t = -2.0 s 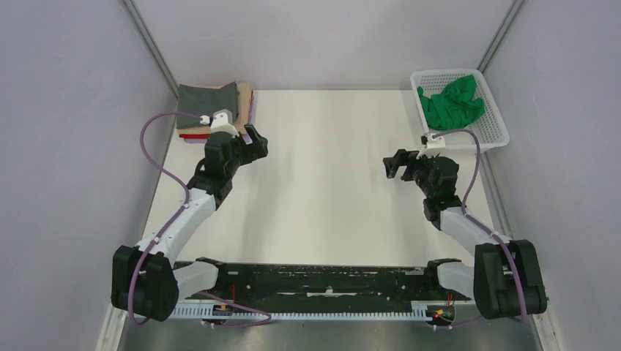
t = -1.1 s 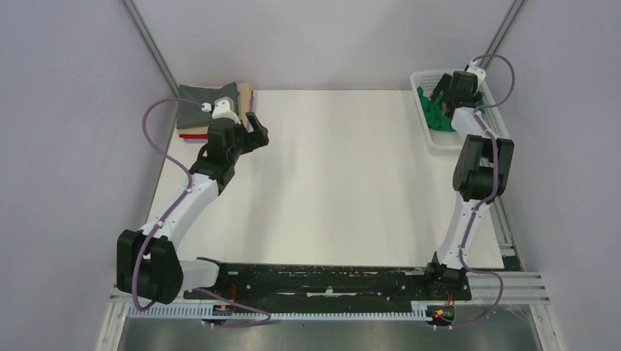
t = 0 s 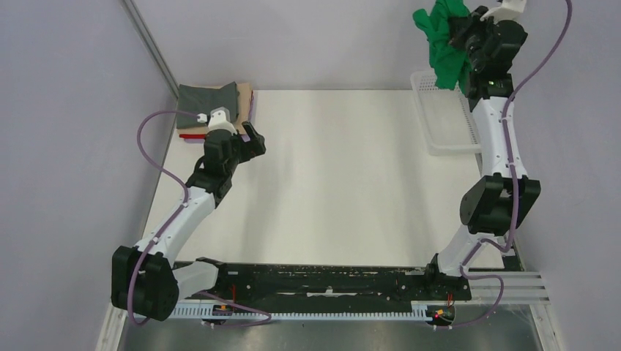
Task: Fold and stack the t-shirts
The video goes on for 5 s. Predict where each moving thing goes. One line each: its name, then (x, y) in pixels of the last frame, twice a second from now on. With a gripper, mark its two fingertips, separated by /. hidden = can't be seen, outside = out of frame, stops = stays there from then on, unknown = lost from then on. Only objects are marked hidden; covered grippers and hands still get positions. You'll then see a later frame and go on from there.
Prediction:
green t-shirt: (447, 41) (304, 94) (311, 135) (322, 158) (331, 176) (329, 174) (322, 160) (315, 144) (314, 161) (327, 183) (332, 192)
robot's left gripper: (238, 145)/(261, 137) (225, 157)/(247, 144) (229, 177)/(250, 162) (254, 187)/(269, 176) (274, 186)/(274, 186) (269, 174)/(269, 174) (236, 128)/(236, 128) (186, 103)/(186, 103) (184, 93)/(184, 93) (236, 153)/(256, 139) (255, 160)/(275, 147)
robot's right gripper: (450, 19)/(451, 19) (337, 73)/(339, 70) (380, 143)/(403, 141) (377, 151)/(402, 145) (365, 181)/(387, 172) (368, 181)/(368, 181) (390, 127)/(390, 127) (432, 93)/(432, 93) (443, 77)/(443, 77) (375, 135)/(400, 124) (373, 154)/(399, 147)

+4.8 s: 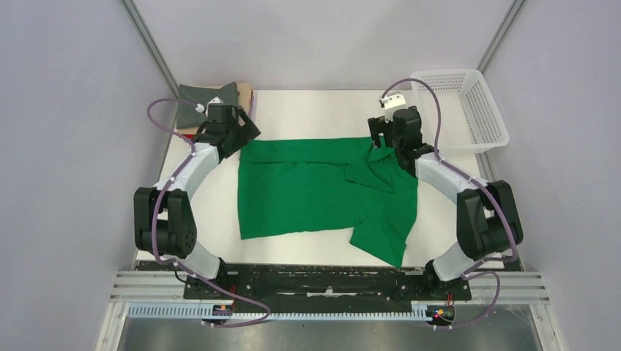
green t-shirt: (332, 192) (332, 192) (331, 171) (331, 166) (331, 166) (331, 166) (331, 166) (331, 166) (332, 167) (331, 163) (326, 146)
robot's left gripper: (239, 147)/(259, 132) (268, 179)/(288, 168) (272, 149)/(291, 138) (245, 178)/(267, 166) (245, 204)/(258, 195) (252, 202)/(253, 202) (254, 198)/(254, 198) (254, 195)/(254, 195) (254, 195)/(254, 195) (253, 194)/(253, 194) (249, 150)/(249, 150)
robot's right gripper: (377, 134)/(404, 125) (367, 178)/(391, 172) (367, 150)/(391, 148) (373, 135)/(398, 135) (375, 143)/(399, 143) (385, 144)/(412, 144) (383, 175)/(410, 174) (381, 218)/(401, 215) (388, 225)/(408, 222) (391, 226)/(395, 226) (391, 151)/(391, 151)

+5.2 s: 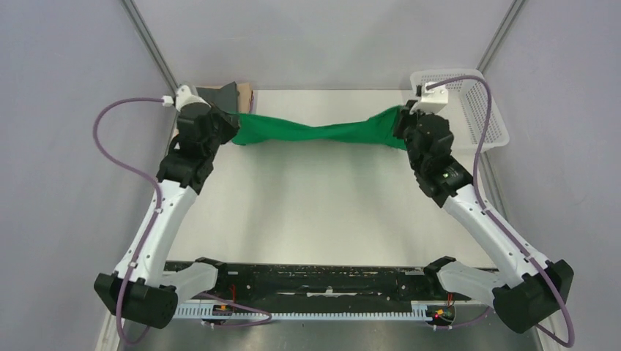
green t-shirt: (323, 130) (307, 109) (303, 124) (321, 146) (311, 184) (310, 187) (314, 173) (328, 135) (334, 155) (333, 195) (333, 193)
robot's left gripper: (235, 116)/(235, 116) (175, 60)/(175, 60) (128, 67)/(128, 67) (145, 68)/(145, 68) (242, 107)/(242, 107) (250, 125)/(250, 125) (236, 107)/(236, 107) (193, 66)/(193, 66) (134, 68)/(134, 68) (138, 81)/(138, 81) (244, 118)/(244, 118)
robot's right gripper: (400, 108)/(401, 108) (449, 28)/(449, 28) (506, 19)/(507, 19) (526, 19)/(527, 19) (389, 89)/(390, 89) (384, 105)/(384, 105) (406, 93)/(406, 93) (485, 72)/(486, 72) (580, 87)/(580, 87) (592, 92)/(592, 92) (446, 107)/(446, 107)

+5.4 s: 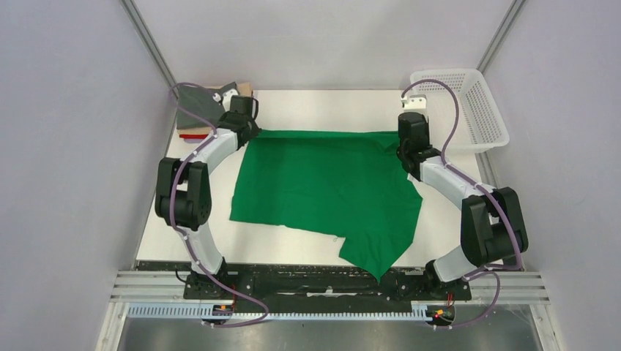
green t-shirt: (333, 190) (332, 188) (329, 186) (324, 166) (324, 169) (324, 169) (320, 169) stops
robot's left gripper: (251, 131)/(251, 131) (248, 123)/(248, 123) (241, 116)/(241, 116) (241, 101)/(260, 90) (263, 112)/(287, 103) (259, 164)/(281, 155) (245, 168)/(264, 154) (241, 171)/(260, 157) (240, 170)/(259, 156) (237, 172)/(257, 158) (235, 172)/(255, 158)
robot's right gripper: (423, 133)/(423, 133) (428, 127)/(428, 127) (422, 129)/(422, 129) (394, 83)/(419, 84) (377, 121)/(403, 120) (371, 170)/(395, 168) (351, 183)/(374, 177) (353, 153)/(378, 149) (370, 140)/(394, 141) (364, 141)/(386, 143) (386, 142)/(411, 143)

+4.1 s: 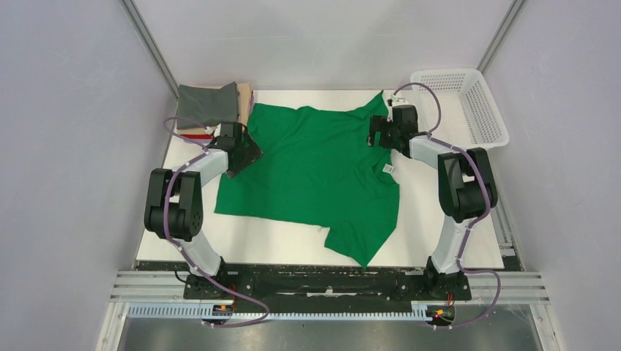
green t-shirt: (316, 169) (317, 169) (319, 169) (319, 170) (319, 169) (319, 169) (321, 169) (324, 170) (326, 170) stops
robot's left gripper: (239, 170)/(258, 156) (237, 172)/(256, 158) (235, 172)/(255, 158) (238, 171)/(257, 157) (238, 170)/(258, 157) (236, 170)/(256, 157) (235, 172)/(255, 158) (237, 168)/(257, 155) (237, 173)/(256, 160) (224, 177)/(244, 161) (218, 221)/(235, 203)
robot's right gripper: (368, 140)/(392, 141) (364, 139)/(387, 141) (388, 137)/(413, 137) (380, 152)/(406, 153) (366, 152)/(389, 154) (375, 146)/(399, 148) (387, 153)/(412, 154) (372, 158)/(398, 155) (382, 190)/(408, 191) (378, 177)/(404, 174) (382, 166)/(410, 165)

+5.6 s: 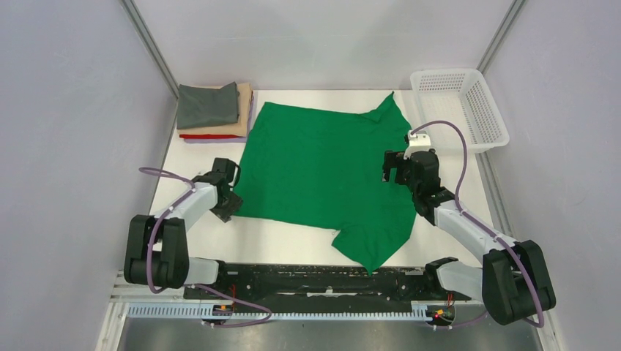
robot's left gripper: (229, 217)/(236, 209) (235, 206)/(235, 206) (232, 211)/(232, 211) (231, 214)/(231, 214) (226, 219)/(226, 219) (220, 227)/(220, 227) (228, 190)/(228, 190) (236, 166)/(237, 164) (230, 164)/(247, 147) (247, 185)/(267, 170) (245, 180)/(265, 165)
robot's right gripper: (383, 165)/(411, 164) (379, 174)/(407, 169) (345, 224)/(362, 206) (355, 264)/(364, 245) (366, 255)/(366, 255) (369, 243)/(369, 242) (374, 190)/(375, 189) (375, 169)/(377, 167) (378, 148)/(396, 127) (356, 191)/(379, 179) (337, 160)/(359, 152)

